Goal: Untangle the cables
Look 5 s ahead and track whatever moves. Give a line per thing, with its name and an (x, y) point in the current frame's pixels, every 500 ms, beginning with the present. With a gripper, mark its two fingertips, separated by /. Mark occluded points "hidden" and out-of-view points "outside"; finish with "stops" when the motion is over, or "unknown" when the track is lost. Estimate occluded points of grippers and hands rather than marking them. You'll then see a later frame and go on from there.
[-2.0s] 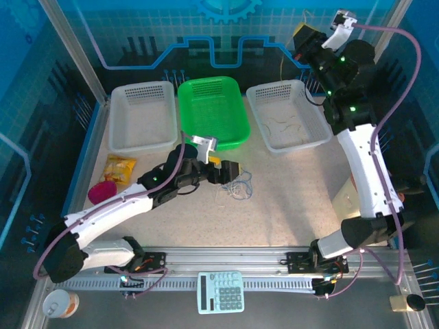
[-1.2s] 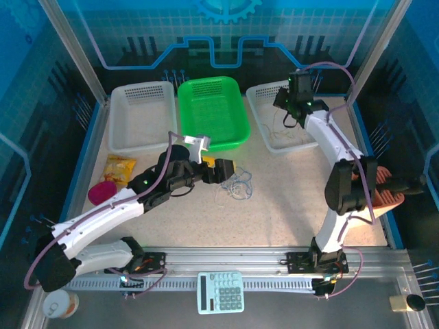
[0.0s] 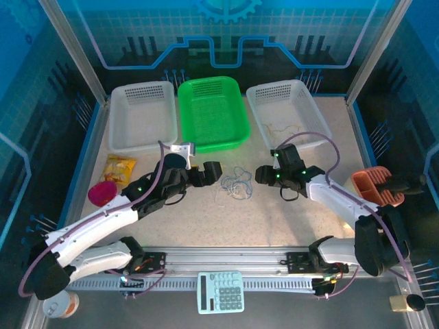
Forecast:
thin blue cable: (237, 182) (237, 182) (237, 182) (237, 177) (236, 170) (235, 169) stops
robot's left gripper: (198, 167)/(219, 166) (196, 167)/(218, 165) (197, 168)/(218, 166) (197, 168)/(219, 166) (199, 170)/(221, 168) (207, 164)/(220, 152) (221, 158)/(226, 147) (225, 155)/(229, 147) (225, 156)/(230, 145) (226, 153)/(229, 148) (226, 145)/(226, 145)
robot's right gripper: (258, 175)/(269, 177) (248, 189)/(256, 189) (248, 186)/(249, 186) (245, 171)/(246, 171) (244, 163)/(245, 163) (243, 163)/(243, 163) (240, 165)/(240, 165) (238, 166)/(238, 165) (238, 165)/(238, 165) (238, 165)/(238, 165) (238, 170)/(239, 170)

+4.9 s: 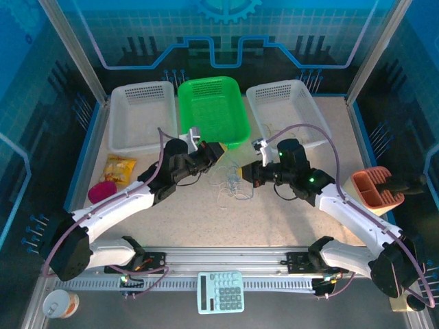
thin blue cable: (233, 170) (233, 163) (233, 160) (234, 157) (234, 155) (235, 151) (235, 153) (235, 152) (234, 146) (233, 139) (225, 121)
robot's left gripper: (225, 148)/(226, 147) (226, 141)/(227, 141) (228, 141)/(228, 141) (229, 143)/(229, 143) (230, 145)/(230, 145) (225, 150)/(234, 152) (223, 141)/(234, 147) (234, 137)/(239, 140) (235, 126)/(235, 126) (234, 119)/(234, 120) (233, 118)/(233, 118)
robot's right gripper: (239, 170)/(239, 170) (239, 170)/(247, 167) (240, 144)/(250, 146) (233, 129)/(238, 135) (231, 127)/(231, 127) (234, 115)/(234, 115) (232, 119)/(232, 119) (229, 121)/(229, 121) (254, 127)/(261, 124) (232, 171)/(245, 163) (227, 154)/(228, 153)

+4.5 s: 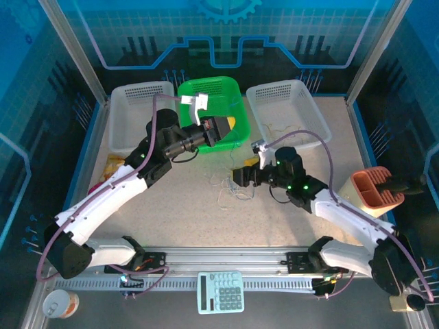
thin blue cable: (233, 139) (225, 120) (217, 100) (206, 86) (168, 90) (135, 98) (141, 105) (148, 118) (155, 126) stops
robot's left gripper: (234, 119)/(234, 119) (233, 118)/(233, 118) (217, 90)/(217, 90) (213, 67)/(213, 67) (184, 59)/(184, 59) (130, 65)/(131, 65) (130, 75)/(130, 75) (142, 103)/(147, 100) (130, 90)/(149, 77) (165, 137)/(181, 126) (171, 170)/(187, 159)
robot's right gripper: (232, 170)/(245, 163) (227, 153)/(227, 153) (226, 150)/(227, 149) (223, 160)/(230, 158) (225, 162)/(235, 159) (235, 160)/(247, 155) (250, 172)/(262, 168) (252, 178)/(265, 175) (250, 179)/(263, 177) (245, 186)/(259, 183) (230, 183)/(240, 180)

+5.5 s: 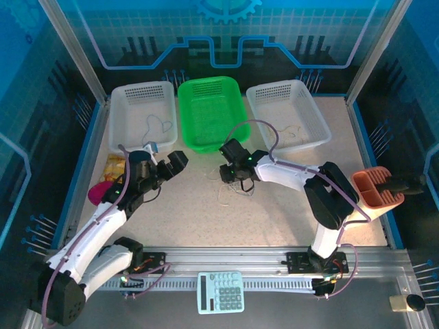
thin blue cable: (239, 181) (239, 181) (240, 176) (242, 169) (242, 169) (241, 171) (241, 165) (243, 163) (245, 166) stops
thin white cable: (229, 184) (229, 184) (232, 182) (236, 180) (236, 180) (235, 182) (236, 179) (236, 181) (235, 188) stops
robot's left gripper: (169, 168)/(185, 157) (169, 167)/(185, 156) (169, 167)/(185, 156) (175, 167)/(191, 156) (202, 176)/(218, 174) (222, 181)/(234, 183) (230, 179)/(230, 180) (226, 186)/(227, 186) (220, 182)/(230, 184) (210, 169)/(227, 171) (221, 152)/(230, 148)
robot's right gripper: (225, 175)/(231, 173) (229, 176)/(229, 176) (230, 160)/(231, 160) (235, 158)/(236, 158) (235, 157)/(235, 157) (233, 158)/(234, 158) (235, 156)/(235, 156) (248, 138)/(248, 138) (246, 149)/(246, 149) (246, 144)/(246, 144) (245, 137)/(246, 138)

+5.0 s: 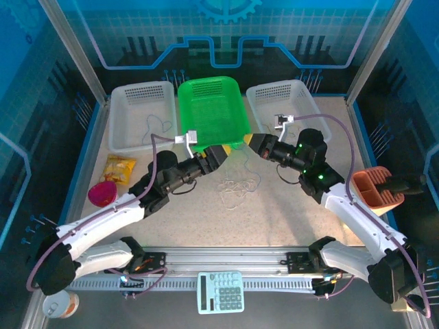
thin blue cable: (246, 164) (246, 163) (246, 163) (247, 156) (249, 143) (245, 123) (239, 111) (207, 99) (173, 87) (155, 74) (136, 101)
robot's left gripper: (221, 153)/(230, 148) (227, 145)/(231, 141) (231, 140)/(232, 139) (232, 116)/(232, 116) (238, 108)/(238, 108) (234, 85)/(234, 85) (223, 58)/(223, 57) (201, 39)/(201, 39) (166, 21)/(166, 21) (134, 27)/(134, 26) (117, 34)/(117, 34)
robot's right gripper: (245, 138)/(246, 138) (244, 135)/(244, 135) (241, 136)/(241, 136) (249, 144)/(258, 145) (244, 147)/(258, 144) (240, 153)/(250, 151) (240, 161)/(248, 161) (241, 169)/(251, 169) (242, 172)/(252, 173) (242, 160)/(256, 160) (257, 165)/(271, 164)

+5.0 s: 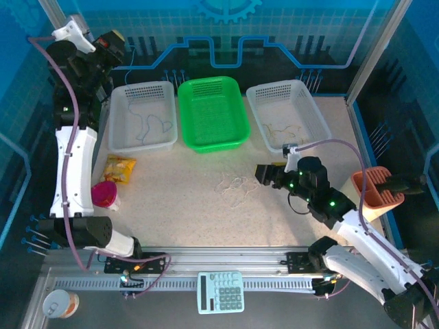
thin blue cable: (136, 101) (151, 120) (157, 125) stops
thin white cable: (236, 187) (236, 187) (236, 187) (236, 187) (236, 187) (236, 187) (236, 185) (235, 182) (232, 178) stops
robot's left gripper: (117, 34)/(117, 34) (134, 93)/(140, 86) (125, 79)/(138, 63) (163, 139)/(177, 128) (165, 159)/(178, 147) (167, 159)/(179, 146) (168, 156)/(182, 145) (186, 152)/(200, 151) (208, 147)/(219, 150) (222, 147)/(230, 150) (230, 142)/(230, 142)
robot's right gripper: (257, 166)/(271, 165) (256, 174)/(270, 173) (251, 176)/(266, 175) (238, 177)/(252, 174) (222, 173)/(233, 171) (223, 174)/(229, 173) (225, 165)/(226, 165) (231, 149)/(231, 149) (232, 143)/(233, 143) (232, 143)/(232, 143) (231, 146)/(240, 140)

